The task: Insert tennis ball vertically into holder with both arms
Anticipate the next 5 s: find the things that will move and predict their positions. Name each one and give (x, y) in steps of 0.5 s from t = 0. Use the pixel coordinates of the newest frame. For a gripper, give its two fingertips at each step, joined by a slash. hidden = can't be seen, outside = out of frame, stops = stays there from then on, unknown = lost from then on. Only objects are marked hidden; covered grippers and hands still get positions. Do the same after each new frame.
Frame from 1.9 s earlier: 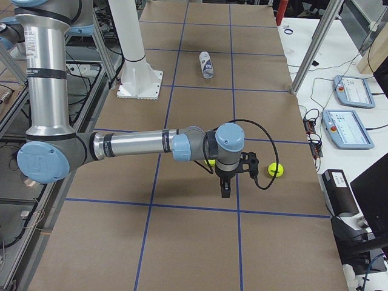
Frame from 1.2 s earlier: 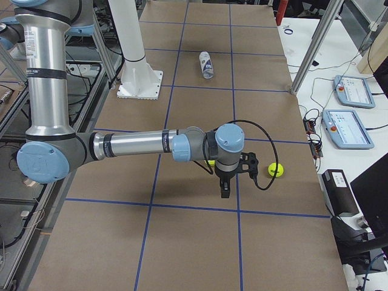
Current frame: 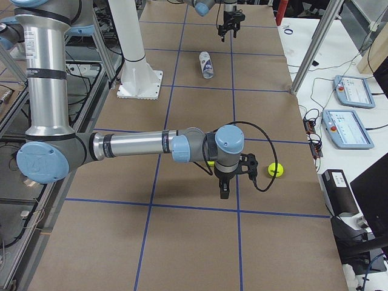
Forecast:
clear tennis ball can: (206, 65) (206, 65) (206, 65) (206, 65) (206, 65) (206, 65) (207, 65) (207, 65) (207, 65) (210, 59) (214, 53)
robot's left gripper: (234, 38)/(223, 41) (223, 52)/(210, 54) (216, 61)/(203, 63) (215, 65)/(203, 67) (215, 68)/(202, 70) (214, 70)/(201, 72) (215, 73)/(202, 75) (215, 73)/(202, 75) (214, 73)/(203, 75) (215, 68)/(205, 71) (224, 53)/(213, 58)

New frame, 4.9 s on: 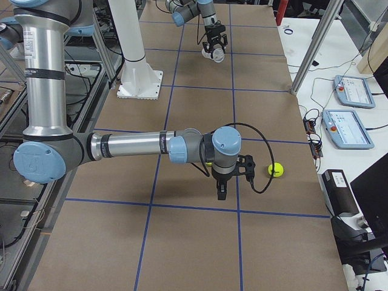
clear tennis ball can: (213, 53) (219, 54) (226, 55) (227, 57) (225, 60) (222, 63) stops
robot's left gripper: (222, 55)/(212, 59) (235, 39)/(227, 43) (239, 35)/(232, 38) (234, 41)/(226, 45) (231, 48)/(223, 52) (231, 47)/(222, 53) (231, 43)/(221, 48) (234, 30)/(225, 35) (238, 20)/(232, 26) stops
robot's right gripper: (220, 175)/(221, 196) (222, 173)/(223, 193) (222, 170)/(224, 191) (222, 170)/(223, 191) (222, 171)/(223, 191) (221, 171)/(223, 191) (221, 171)/(223, 192) (224, 167)/(226, 187) (228, 150)/(231, 170) (225, 141)/(226, 158) (217, 144)/(217, 160)

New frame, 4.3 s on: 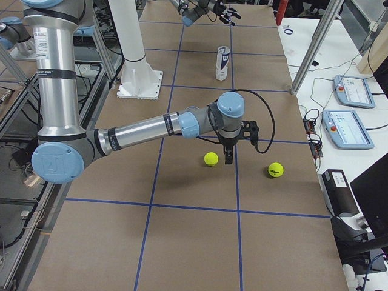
yellow tennis ball: (211, 159) (211, 159) (211, 159) (211, 159) (211, 158) (212, 156) (213, 153) (215, 149) (223, 136) (227, 121) (231, 107)
robot's left gripper: (240, 19)/(234, 25) (237, 21)/(233, 26) (236, 22)/(233, 26) (236, 22)/(233, 27) (236, 23)/(233, 27) (236, 23)/(233, 27) (236, 23)/(233, 27) (236, 23)/(233, 27) (231, 34)/(227, 37) (220, 48)/(214, 52) (215, 55)/(208, 60)
robot's right gripper: (227, 144)/(228, 162) (222, 142)/(222, 159) (213, 144)/(214, 160) (210, 147)/(211, 162) (210, 149)/(212, 163) (210, 151)/(213, 165) (210, 152)/(213, 164) (214, 145)/(216, 155) (224, 130)/(226, 140) (229, 113)/(231, 123) (233, 97)/(234, 108)

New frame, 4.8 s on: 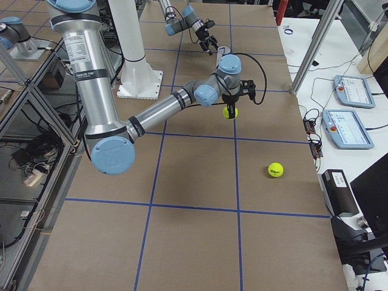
yellow tennis ball: (230, 112) (231, 100) (233, 88) (232, 84) (231, 81) (231, 79) (230, 77) (230, 74) (228, 66) (227, 54) (227, 49)
robot's left gripper: (217, 52)/(210, 57) (214, 59)/(208, 65) (216, 64)/(211, 71) (217, 64)/(212, 72) (219, 65)/(214, 72) (224, 65)/(219, 72) (225, 64)/(221, 72) (225, 66)/(221, 73) stops
robot's right gripper: (231, 104)/(232, 114) (234, 87)/(234, 98) (233, 81)/(233, 91) (233, 78)/(233, 89) (232, 75)/(232, 85) (231, 75)/(231, 85) (231, 73)/(231, 83) (230, 70)/(230, 80) (229, 62)/(229, 72) (227, 48)/(227, 57) (229, 38)/(228, 47)

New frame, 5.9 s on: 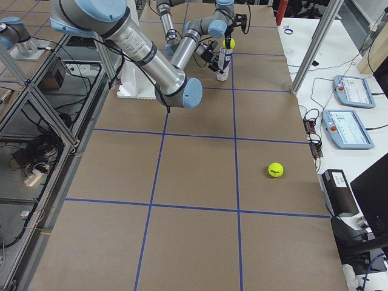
yellow tennis ball: (229, 44) (226, 56) (224, 68) hidden hidden hidden hidden (224, 73) stops
robot's right gripper: (228, 40)/(228, 49) (227, 38)/(227, 50) (228, 37)/(228, 50) (245, 55)/(247, 67) (255, 86)/(260, 98) (266, 115)/(274, 128) (273, 140)/(284, 153) (273, 153)/(285, 166) (273, 160)/(284, 172) (271, 161)/(283, 173) (271, 165)/(281, 175)

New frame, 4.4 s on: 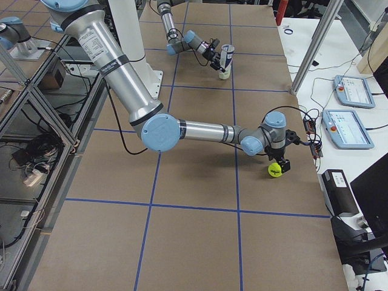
yellow tennis ball with logo: (275, 170) (275, 170) (277, 151) (280, 122) (266, 93) (245, 64) (229, 44) (227, 54) (225, 64) stops
robot's right gripper: (272, 160)/(283, 172) (270, 164)/(282, 175) (277, 159)/(285, 167) (281, 117)/(288, 126) (256, 61)/(256, 71) (237, 35)/(236, 45) (229, 38)/(228, 47) (229, 39)/(228, 48) (229, 36)/(228, 48) stops

